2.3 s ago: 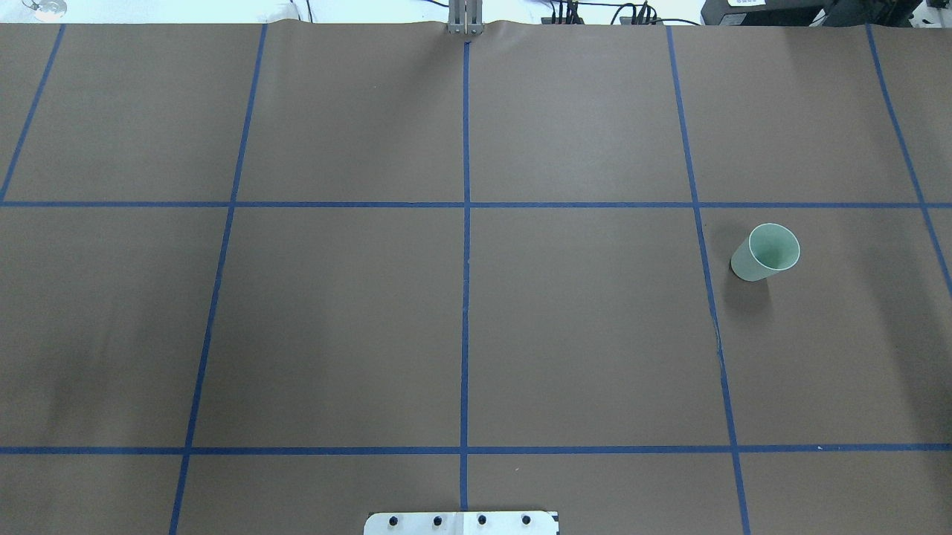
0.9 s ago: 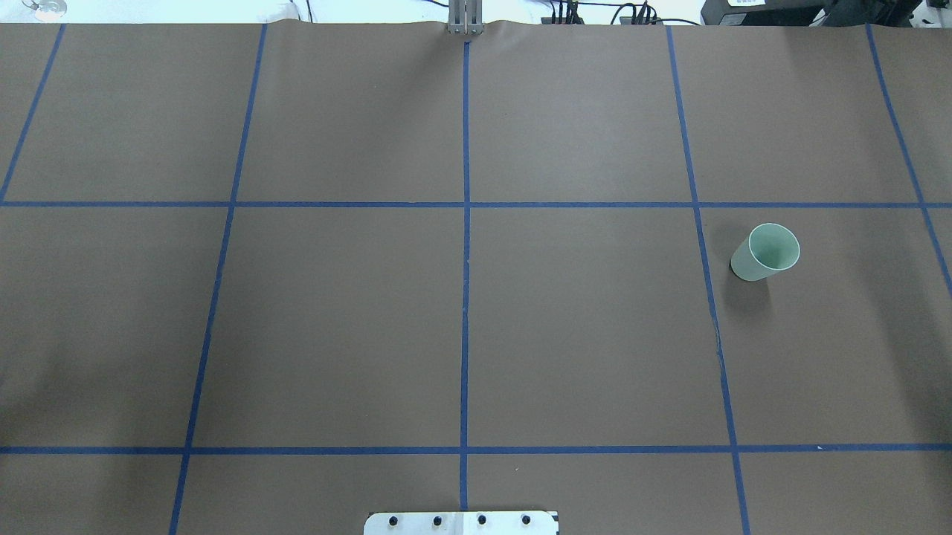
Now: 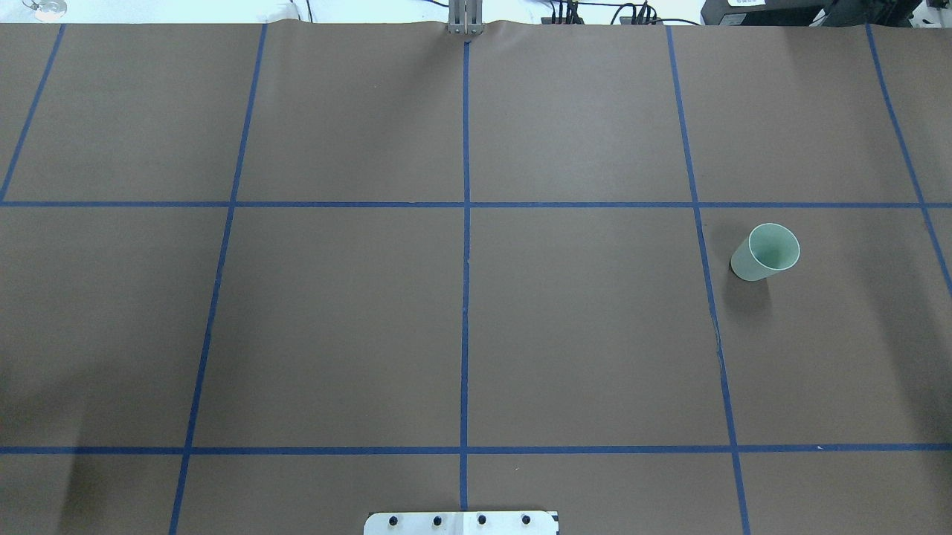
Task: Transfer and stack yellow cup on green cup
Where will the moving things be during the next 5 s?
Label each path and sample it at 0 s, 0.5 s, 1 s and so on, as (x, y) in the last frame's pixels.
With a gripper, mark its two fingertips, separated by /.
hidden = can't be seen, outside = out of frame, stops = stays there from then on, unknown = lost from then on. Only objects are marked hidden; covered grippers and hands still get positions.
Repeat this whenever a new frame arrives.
yellow cup: hidden hidden hidden hidden hidden hidden hidden hidden hidden (152, 98) (231, 116)
robot's left gripper: outside outside outside outside outside outside outside outside outside (127, 112)/(174, 97) (218, 107)/(264, 104)

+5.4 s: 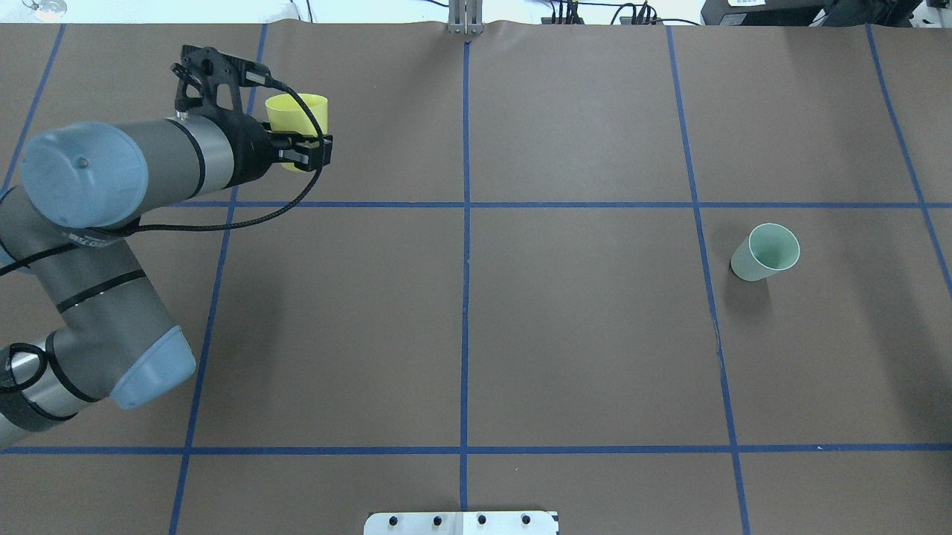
yellow cup: (297, 131) (407, 220) (452, 252) (478, 272) (478, 274) (479, 280) (483, 294) (487, 304) (492, 311) (503, 314) (505, 318)
robot's left gripper: (289, 129)/(331, 141) (397, 213)/(429, 241) (460, 253)/(487, 290) (473, 262)/(498, 300) (473, 262)/(497, 298) (474, 270)/(496, 307) (480, 284)/(501, 322) (486, 292)/(506, 331) (492, 300)/(512, 340) (503, 302)/(523, 342) (506, 308)/(526, 348)
robot's right gripper: outside outside (926, 199)/outside (768, 169)/(815, 176) (632, 175)/(687, 187) (567, 213)/(622, 226) (532, 242)/(588, 250) (519, 262)/(575, 268) (514, 275)/(568, 280) (510, 288)/(561, 292) (516, 292)/(548, 294)

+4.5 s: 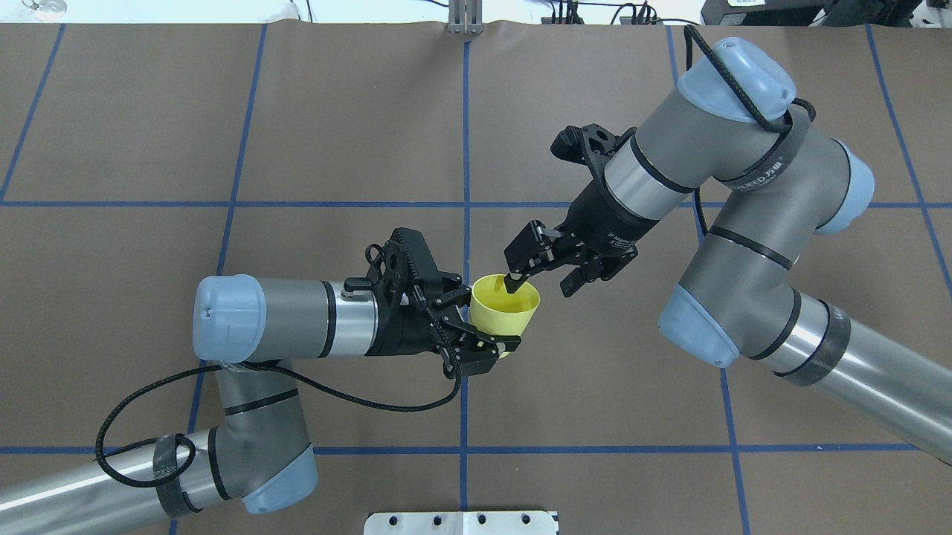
yellow cup: (503, 314) (505, 318) (507, 322) (509, 325) (507, 325) (506, 325) (506, 324) (507, 318) (512, 313) (520, 306) (531, 298)
robot's left gripper: (502, 302)/(522, 342) (506, 308)/(526, 348) (507, 312)/(527, 353) (508, 314)/(527, 355) (508, 314)/(528, 354) (508, 314)/(527, 354) (509, 314)/(530, 352) (509, 308)/(541, 354) (511, 304)/(545, 348) (508, 298)/(543, 338) (504, 288)/(540, 324)
robot's right gripper: (510, 288)/(561, 291) (515, 292)/(550, 294) (521, 296)/(537, 297) (519, 299)/(534, 299) (517, 304)/(532, 305) (520, 305)/(528, 305) (520, 303)/(527, 303) (522, 301)/(527, 301) (527, 296)/(531, 296) (536, 284)/(539, 284) (547, 280)/(550, 281)

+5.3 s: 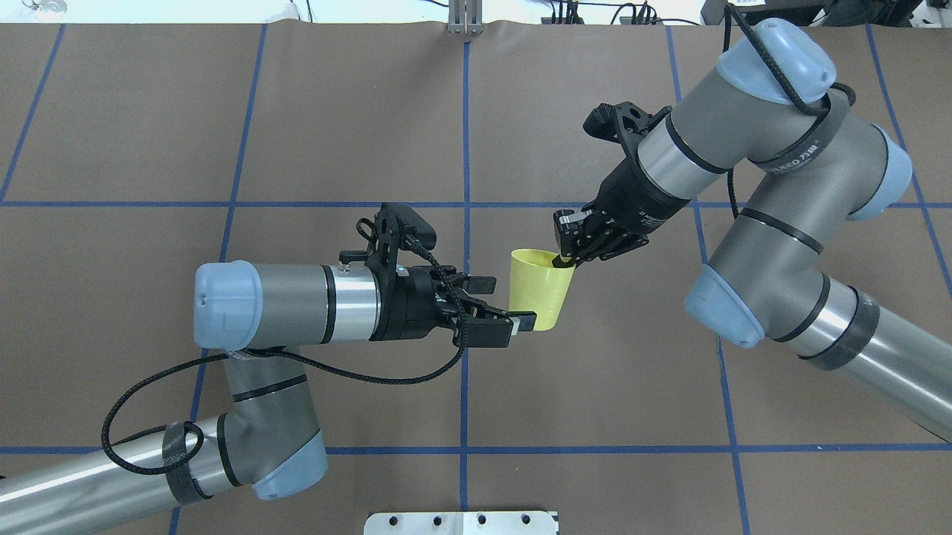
yellow cup: (540, 288) (578, 232) (626, 188) (674, 146) (735, 136) (803, 163) (811, 183) (788, 207) (787, 221) (792, 224) (798, 225)
robot's left gripper: (502, 286)/(538, 320) (495, 270)/(532, 302) (456, 218)/(495, 243) (391, 186)/(432, 205) (340, 182)/(381, 198) (290, 162)/(334, 173) (247, 149)/(292, 159) (237, 151)/(283, 161) stops
robot's right gripper: (557, 270)/(560, 270) (595, 218)/(598, 218) (625, 164)/(628, 165) (690, 116)/(693, 117) (760, 122)/(764, 122) (832, 145)/(836, 144) (841, 168)/(845, 168) (813, 196)/(817, 196) (811, 216)/(814, 216) (814, 216)/(817, 215) (825, 212)/(828, 211)

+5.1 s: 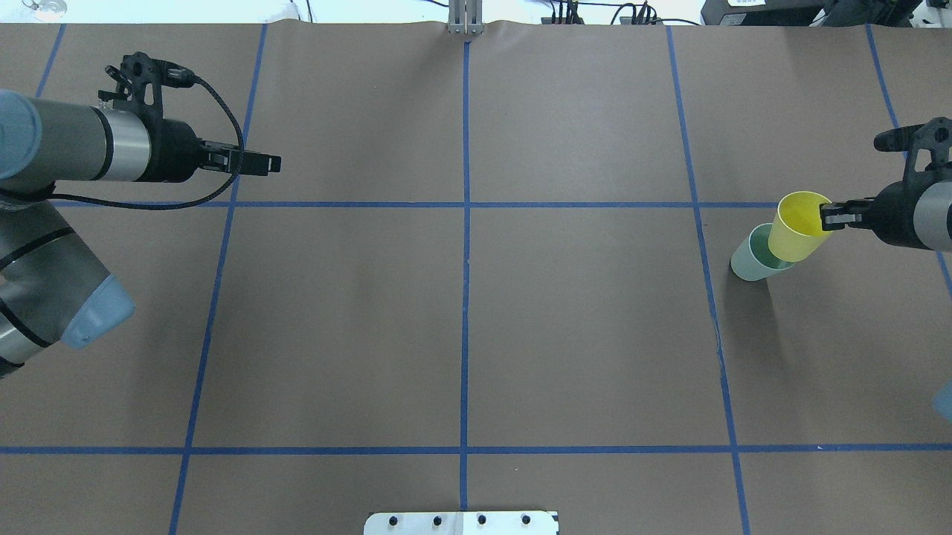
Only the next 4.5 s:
yellow cup: (800, 226) (793, 223) (792, 223) (792, 224) (789, 225) (786, 228) (783, 230) (778, 238) (775, 245) (775, 245)
robot's left gripper: (238, 154)/(282, 165) (237, 155)/(281, 165) (236, 155)/(281, 166) (237, 155)/(281, 166) (236, 156)/(281, 166) (236, 156)/(281, 167) (236, 156)/(281, 167) (236, 156)/(280, 167) (229, 151)/(274, 161) (137, 104)/(184, 122)
robot's right gripper: (824, 211)/(827, 211) (817, 208)/(820, 208) (815, 207)/(819, 207) (815, 209)/(818, 208) (812, 210)/(816, 209) (808, 213)/(812, 212) (804, 216)/(807, 215) (800, 217)/(808, 215) (783, 218)/(833, 210) (772, 219)/(829, 210)

